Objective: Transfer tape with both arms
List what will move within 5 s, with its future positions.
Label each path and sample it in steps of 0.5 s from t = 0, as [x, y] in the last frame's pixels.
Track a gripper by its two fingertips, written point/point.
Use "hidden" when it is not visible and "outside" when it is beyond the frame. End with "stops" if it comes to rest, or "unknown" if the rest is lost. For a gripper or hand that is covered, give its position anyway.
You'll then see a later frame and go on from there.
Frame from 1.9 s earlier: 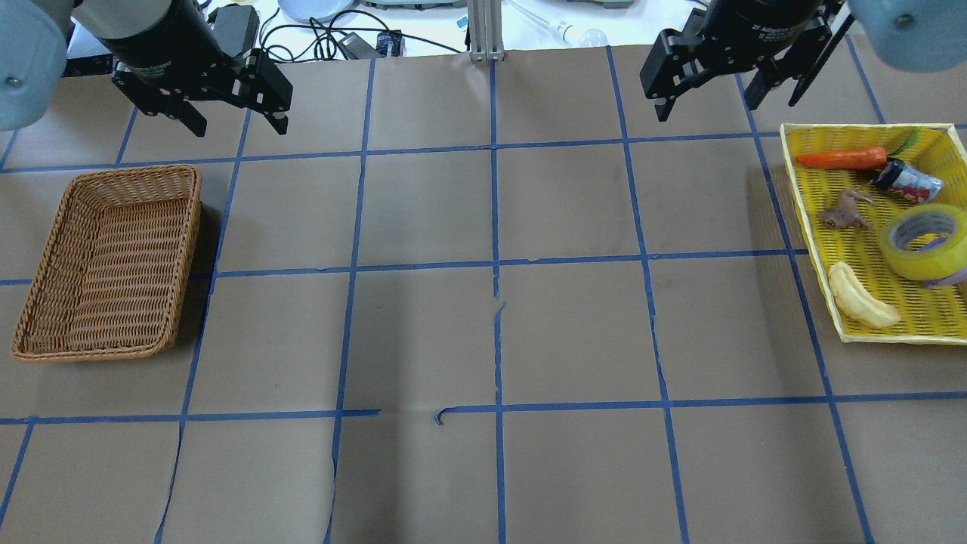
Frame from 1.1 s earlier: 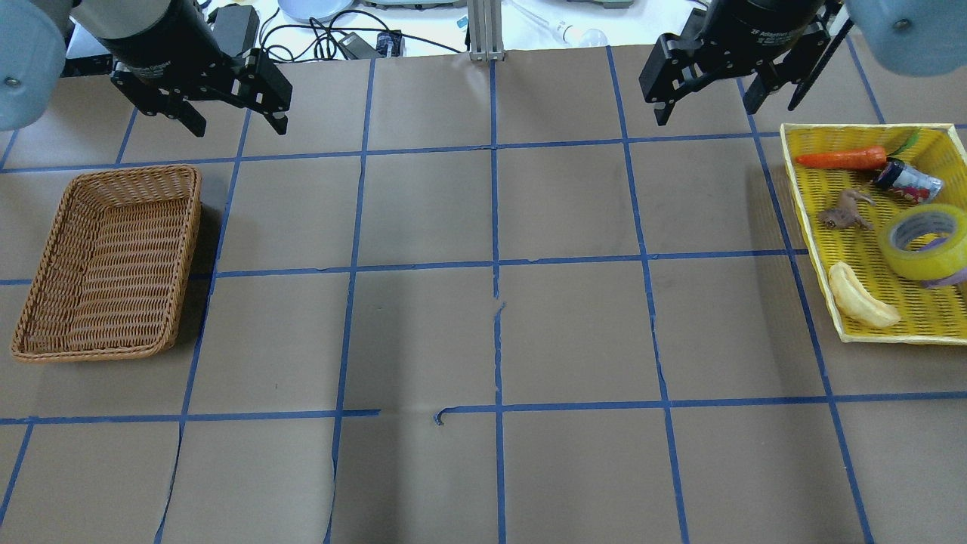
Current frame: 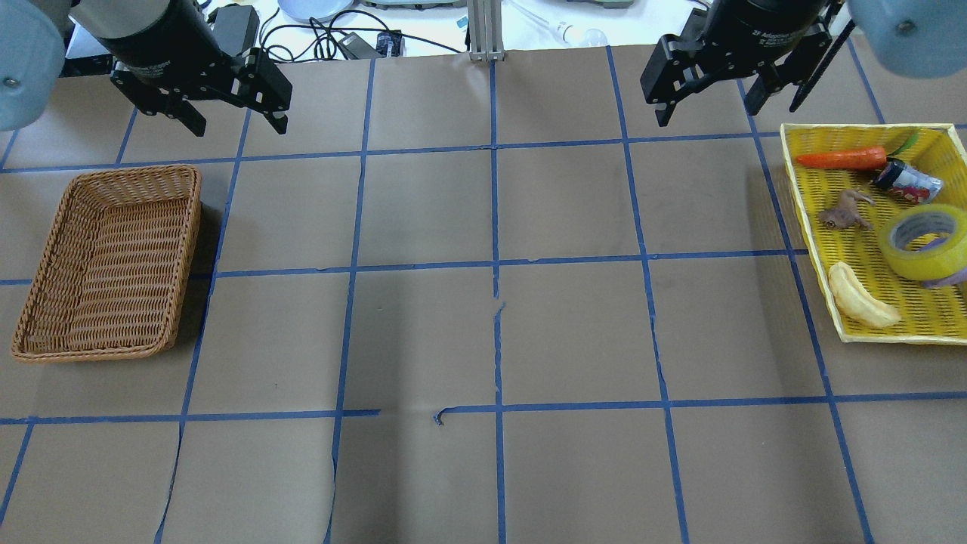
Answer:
robot's right gripper: [663, 119]/[745, 110] [663, 120]/[745, 111] [663, 120]/[745, 111] [664, 118]/[746, 109] [688, 112]/[770, 105] [802, 135]/[887, 129] [884, 183]/[965, 164] [903, 220]/outside [918, 226]/outside [941, 229]/outside [958, 227]/outside

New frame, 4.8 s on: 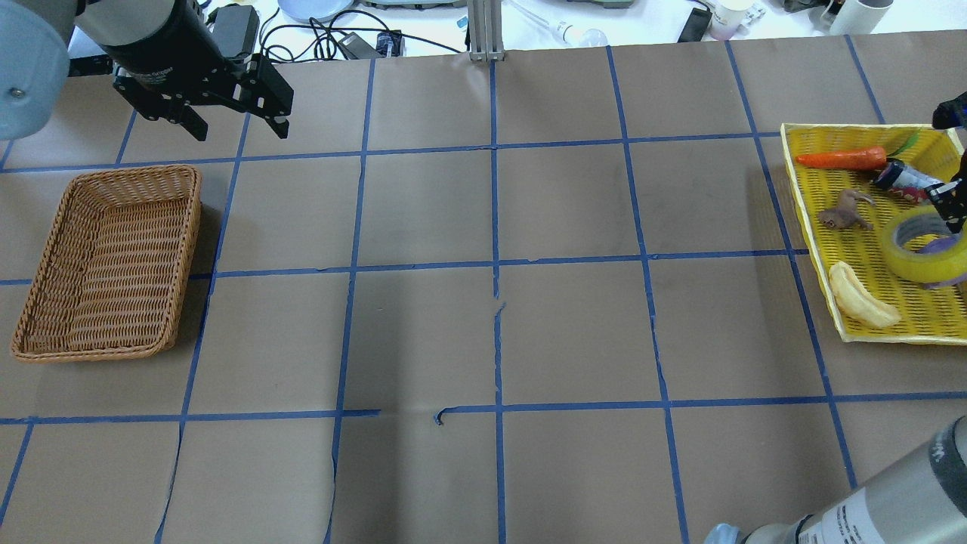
yellow tape roll: [926, 243] [936, 221] [902, 174] [775, 154] [661, 145] [566, 152] [508, 163] [500, 177] stops
robot's right gripper: [954, 229]/outside outside [928, 153]/[945, 148] [796, 128]/[811, 124] [674, 139]/[687, 138] [566, 147]/[578, 148] [527, 157]/[539, 158] [519, 168]/[532, 169] [507, 153]/[554, 154] [557, 131]/[620, 126] [601, 127]/[676, 113]

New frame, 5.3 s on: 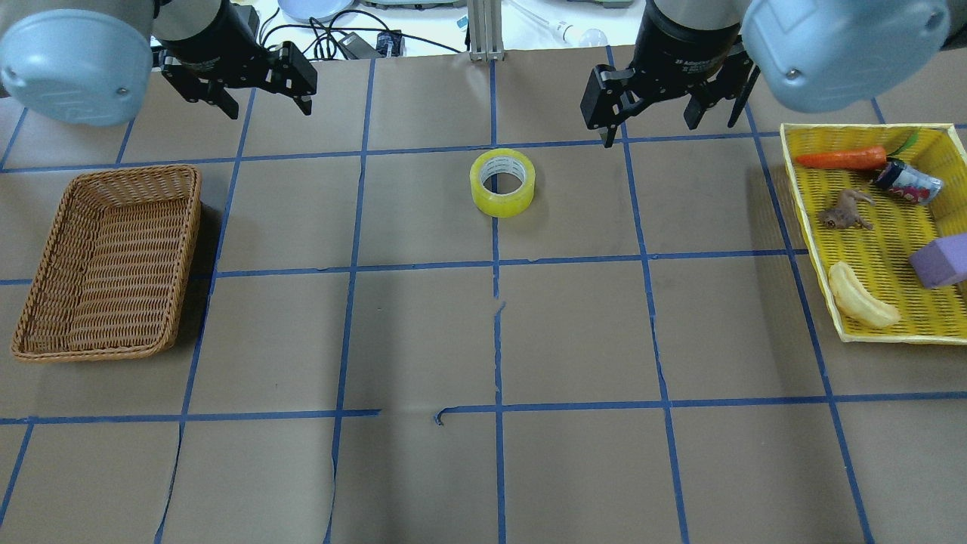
yellow tape roll: [502, 183] [502, 183] [502, 183] [502, 183] [502, 181] [463, 163] [318, 167] [172, 171] [109, 189] [122, 222] [144, 233]
robot's left gripper: [243, 115]/[309, 110] [356, 134]/[411, 128] [430, 152]/[480, 142] [453, 177]/[500, 167] [474, 193]/[498, 189] [432, 168]/[444, 167] [265, 128]/[279, 129] [100, 148]/[112, 151] [83, 192]/[94, 195] [98, 220]/[109, 223] [103, 210]/[120, 214]

